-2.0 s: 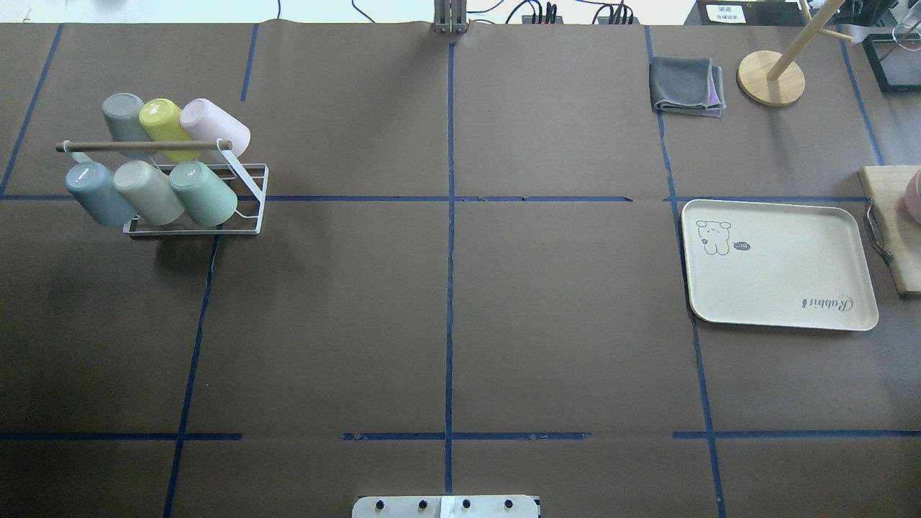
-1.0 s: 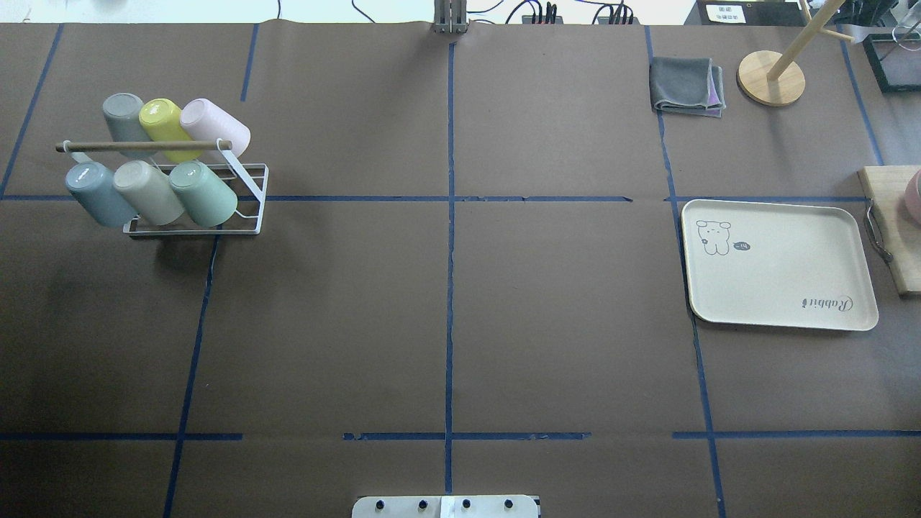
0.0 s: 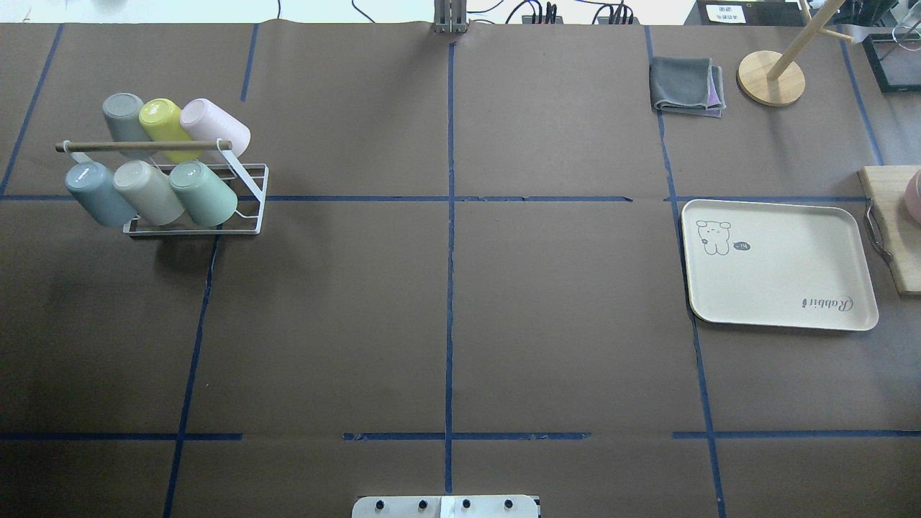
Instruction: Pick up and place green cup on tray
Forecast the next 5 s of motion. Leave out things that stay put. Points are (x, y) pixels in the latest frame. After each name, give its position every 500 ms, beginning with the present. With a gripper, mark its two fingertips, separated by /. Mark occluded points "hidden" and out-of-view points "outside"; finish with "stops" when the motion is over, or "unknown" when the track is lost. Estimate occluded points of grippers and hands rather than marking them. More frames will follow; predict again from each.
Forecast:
cream rabbit tray: (779, 265) (779, 265) (779, 265) (779, 265) (779, 265) (779, 265) (779, 265) (779, 265) (779, 261) (775, 253) (754, 242)
robot's right gripper: outside outside (904, 266)/outside (866, 281)/(920, 291) (845, 278)/(897, 288) (842, 283)/(889, 291) (843, 289)/(885, 296) (846, 293)/(885, 299) (854, 296)/(876, 299) (860, 294)/(864, 294) (856, 273)/(859, 274)

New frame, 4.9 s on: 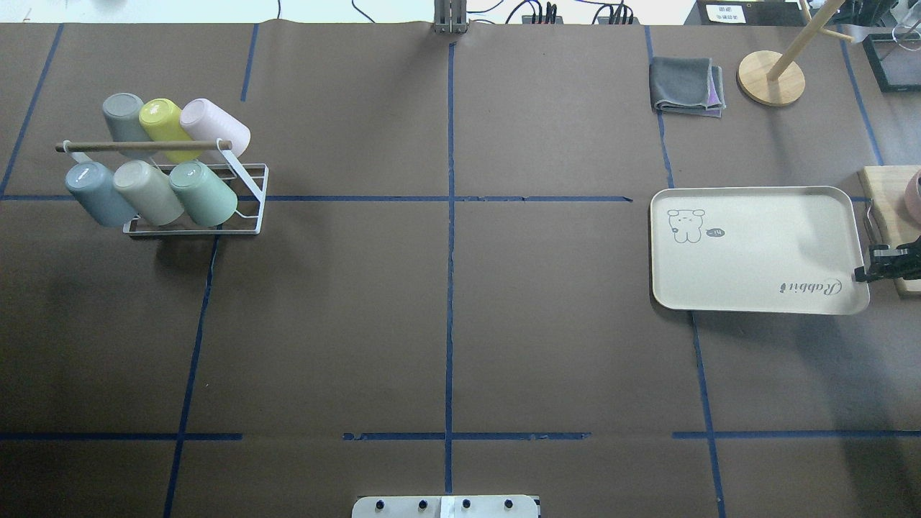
cream rabbit tray: (758, 249) (735, 207) (635, 188) (524, 221) (461, 265) (449, 294) (448, 297) stops
robot's right gripper: (856, 278)/(859, 278) (843, 244)/(846, 245) (742, 221)/(744, 222) (608, 265)/(611, 266) (549, 307)/(552, 308) (541, 331)/(544, 332) (542, 331)/(545, 332) (543, 326)/(546, 326) (532, 320)/(561, 324) (533, 297)/(584, 306) (585, 244)/(639, 260)

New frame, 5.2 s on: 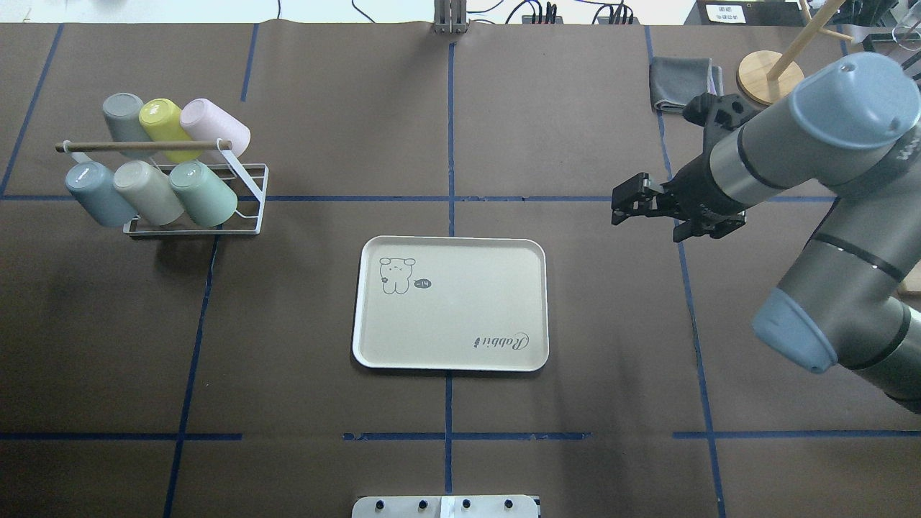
robot's left gripper: outside outside outside outside/(2, 166) (28, 115)/(58, 196) (104, 140)/(94, 213) (174, 149)/(132, 204) (212, 182)/(161, 226) (223, 188)/(171, 227) (230, 191)/(180, 227) (235, 187)/(186, 221)
robot's right gripper: (612, 223)/(667, 239) (682, 184)/(743, 200) (803, 192)/(869, 194) (865, 205)/outside (892, 214)/outside (913, 220)/outside (920, 220)/outside (919, 222)/outside stops

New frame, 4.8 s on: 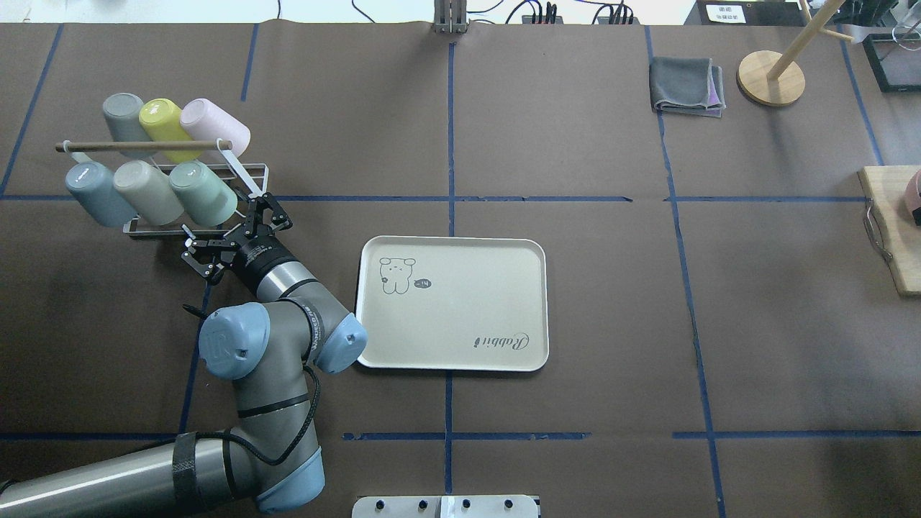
green cup: (203, 193) (203, 193) (203, 193) (202, 192) (198, 188) (189, 174) (183, 170) (184, 174) (177, 166) (147, 131) (131, 114)
robot's left gripper: (235, 191)/(186, 225) (231, 183)/(183, 217) (220, 172)/(174, 206) (212, 169)/(171, 200) (206, 166)/(172, 191) (198, 151)/(163, 178) (193, 150)/(158, 177) (196, 154)/(160, 182) (192, 147)/(155, 175) (164, 105)/(126, 140) (146, 79)/(123, 127)

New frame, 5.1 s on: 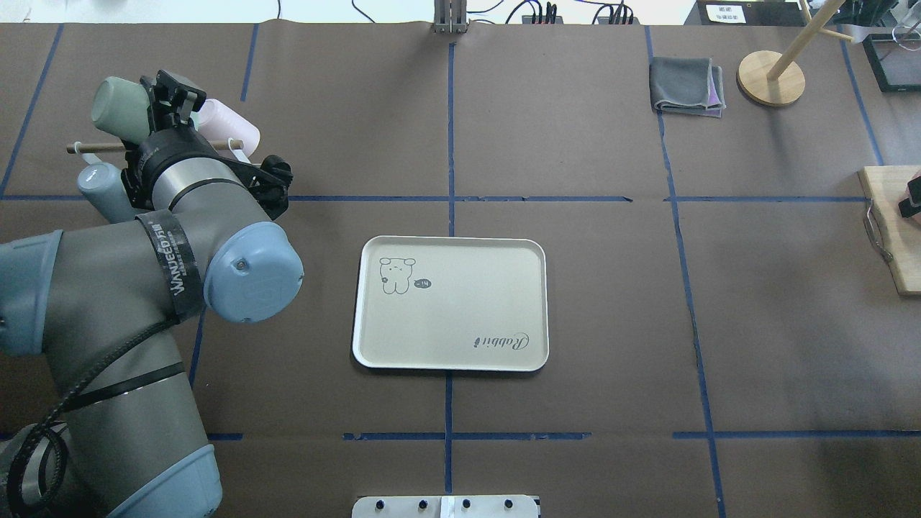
green cup: (129, 112) (222, 164) (304, 200) (365, 226) (397, 244) (409, 251) (421, 258) (433, 260) (444, 260) (446, 268) (441, 277)
robot's left gripper: (149, 83)/(130, 132) (211, 136)/(224, 186) (291, 183)/(319, 223) (347, 213)/(381, 243) (384, 241)/(419, 263) (401, 251)/(436, 272) (412, 252)/(447, 271) (424, 251)/(459, 269) (438, 252)/(472, 270) (434, 253)/(474, 274) (430, 252)/(477, 277)
robot's right gripper: (901, 213)/outside (906, 211)/outside (912, 207)/outside (916, 203)/outside (918, 196)/outside stops

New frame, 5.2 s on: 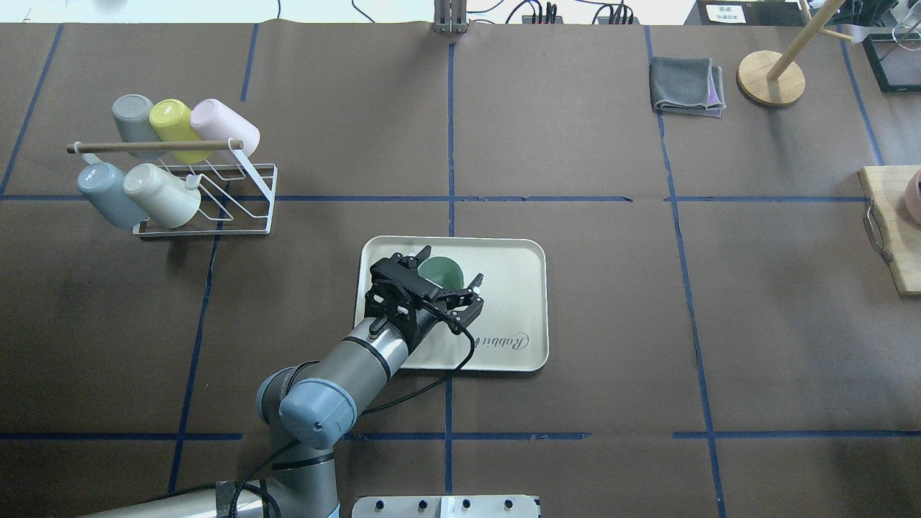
robot's left gripper: (432, 250)/(480, 276) (441, 236)/(489, 267) (427, 175)/(481, 212) (307, 97)/(365, 132) (32, 39)/(92, 59) outside outside outside outside outside outside
robot's right gripper: (920, 193)/outside (920, 193)/outside (919, 191)/outside outside outside outside outside outside outside outside outside

